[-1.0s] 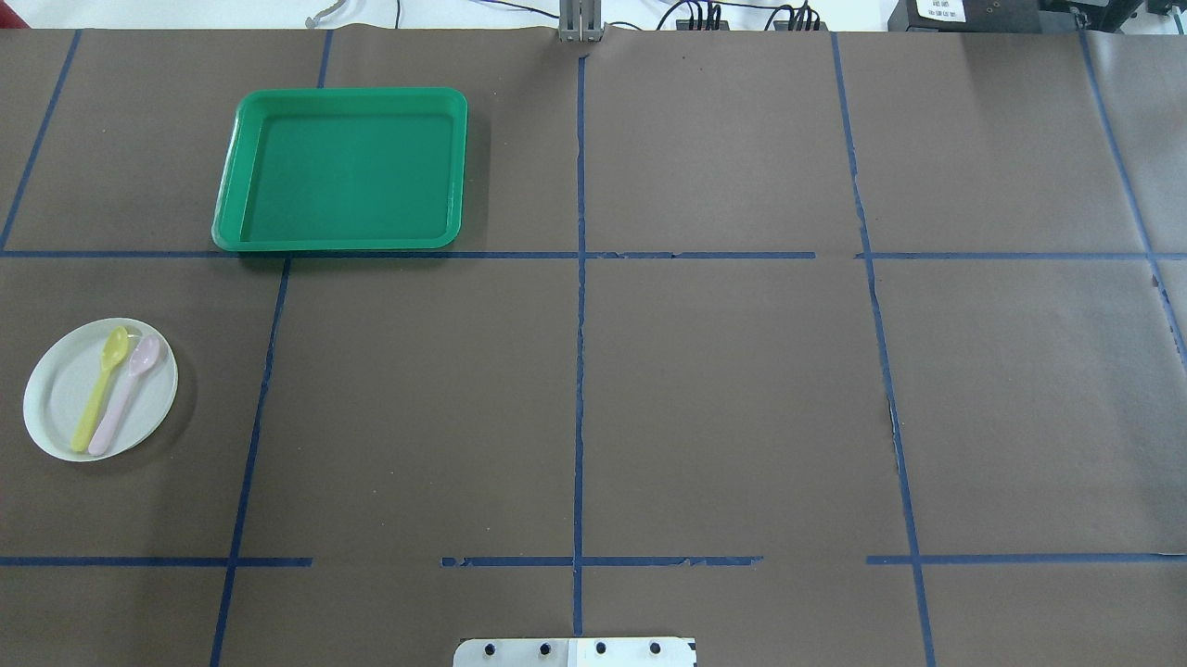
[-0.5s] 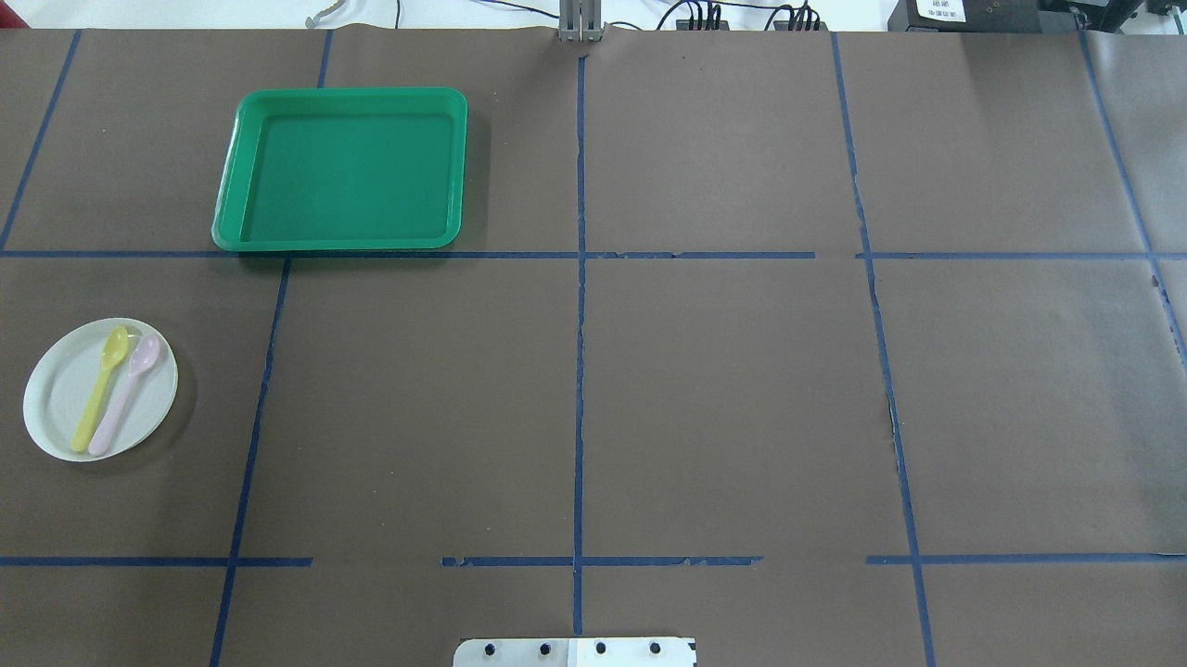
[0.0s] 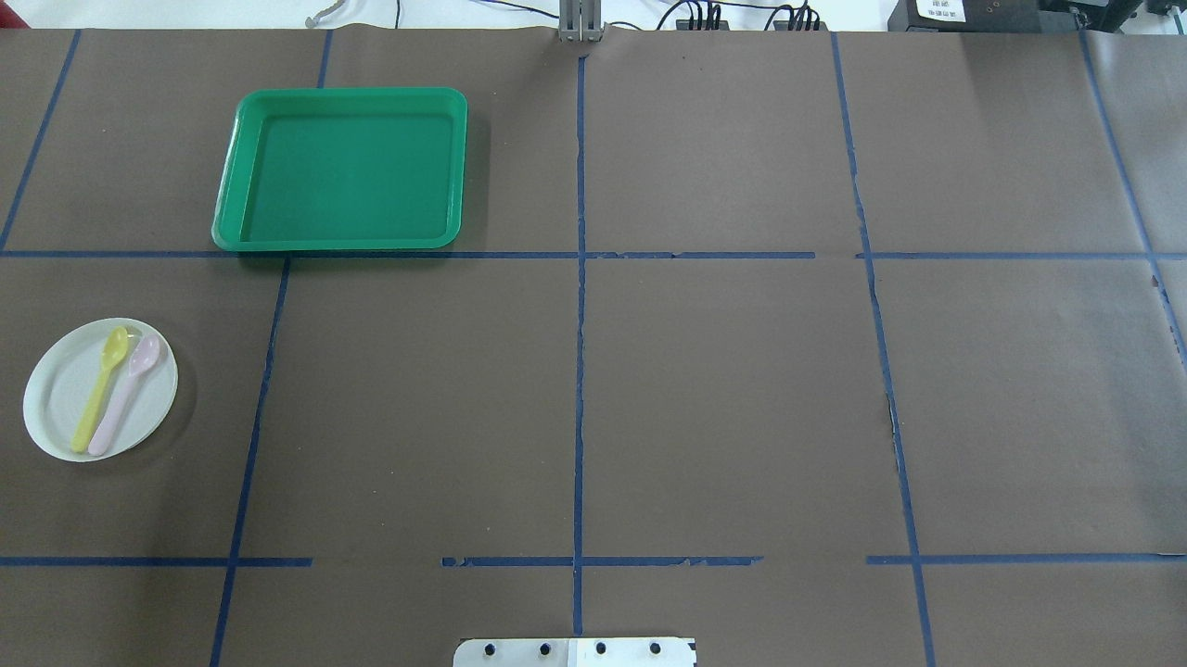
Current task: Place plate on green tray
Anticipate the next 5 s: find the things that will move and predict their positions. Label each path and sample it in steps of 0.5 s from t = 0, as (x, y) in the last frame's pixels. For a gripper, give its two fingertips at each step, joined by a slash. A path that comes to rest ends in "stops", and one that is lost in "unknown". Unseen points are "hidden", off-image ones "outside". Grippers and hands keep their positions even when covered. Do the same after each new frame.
white plate: (100, 389) (100, 389) (100, 389) (100, 389) (100, 389) (100, 389) (111, 389) (130, 388) (183, 306) (247, 242) (310, 178)
yellow plastic spoon: (102, 385) (102, 385) (102, 385) (102, 385) (102, 385) (102, 385) (111, 387) (128, 386) (178, 306) (243, 241) (307, 177)
pink plastic spoon: (126, 391) (126, 391) (126, 391) (126, 391) (126, 391) (126, 391) (139, 389) (160, 386) (213, 302) (274, 238) (335, 174)
robot's left gripper: outside outside outside outside/(39, 345) (13, 357)/(62, 362) (37, 368)/(65, 372) (53, 378)/(54, 378) (66, 384)/(67, 384) (130, 291)/(131, 290) (225, 167)/(226, 167) (266, 152)/(267, 152)

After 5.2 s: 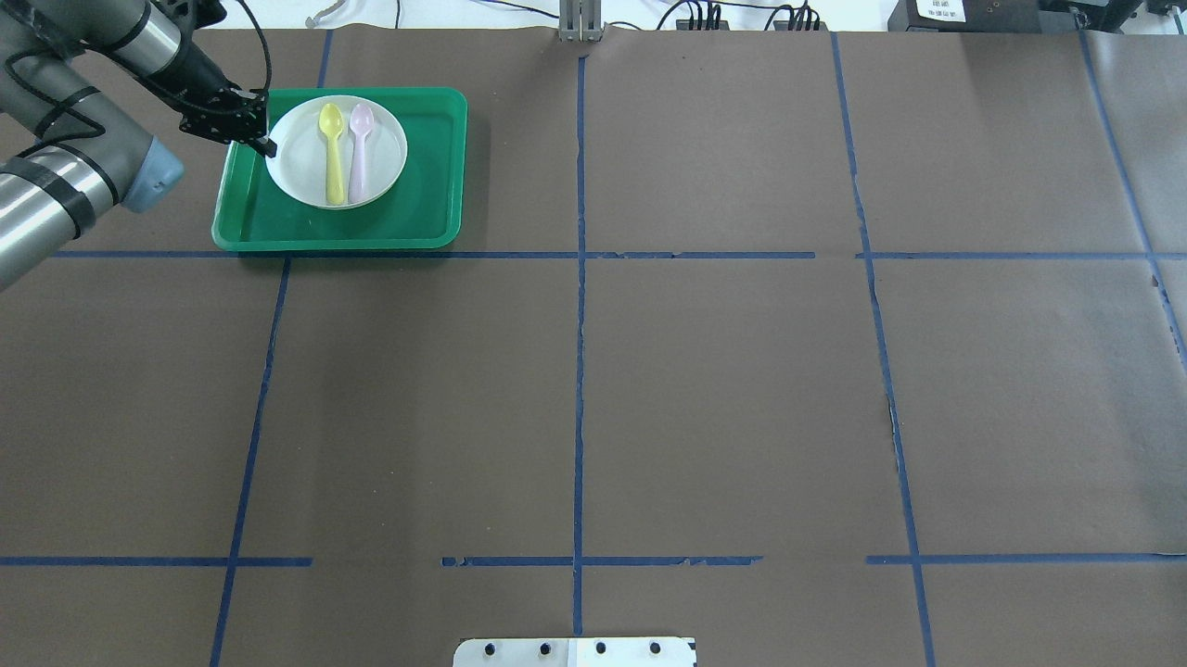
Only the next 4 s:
robot's left gripper: (276, 157)/(279, 157) (255, 156)/(297, 146) (143, 152)/(206, 138) outside outside outside stops

